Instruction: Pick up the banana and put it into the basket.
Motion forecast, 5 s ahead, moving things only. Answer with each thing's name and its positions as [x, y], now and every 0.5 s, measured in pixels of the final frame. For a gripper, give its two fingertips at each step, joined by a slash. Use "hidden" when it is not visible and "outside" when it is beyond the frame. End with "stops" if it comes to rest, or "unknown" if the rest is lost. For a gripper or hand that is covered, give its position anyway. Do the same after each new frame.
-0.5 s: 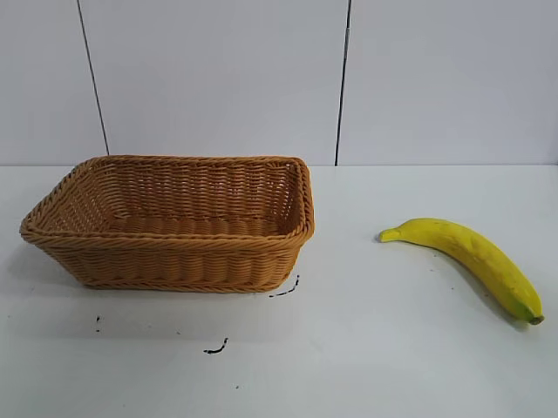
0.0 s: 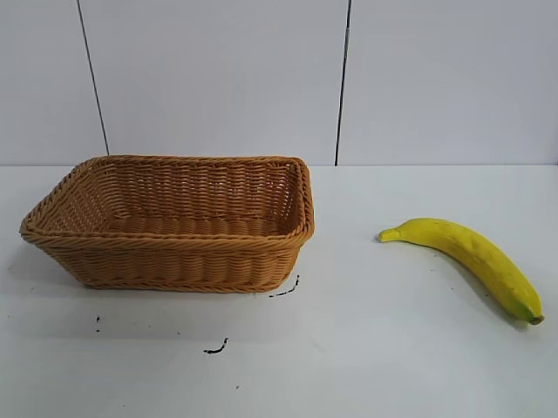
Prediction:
yellow banana: [473, 257] [473, 257] [473, 257] [473, 257] [473, 257] [473, 257] [472, 257] [473, 221] [477, 122] [407, 89] [301, 115]
black robot gripper: outside outside outside [532, 158]/[556, 145] [463, 201]/[541, 186] [439, 253]/[508, 241] [448, 265]/[496, 253] [462, 234]/[503, 221] [467, 136]/[508, 122] [398, 104]/[435, 87] [296, 130]/[322, 113]

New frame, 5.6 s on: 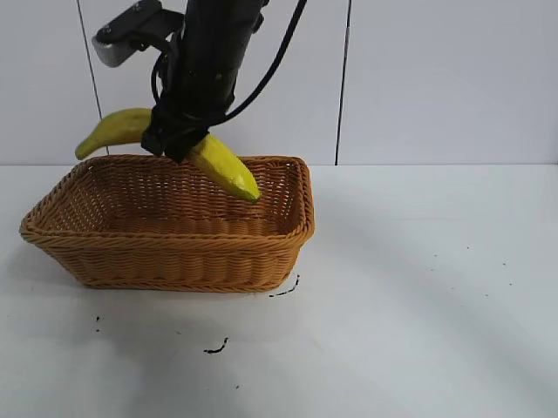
yellow banana: [174, 145] [184, 182] [185, 209] [193, 225] stops
black robot gripper: [173, 162]/[186, 145] [183, 197]/[194, 179] [181, 185]/[220, 164] [199, 132]/[270, 116] [326, 116]/[396, 113] [443, 121]/[518, 125] [490, 149]/[556, 156] [556, 180]/[556, 187] outside outside outside

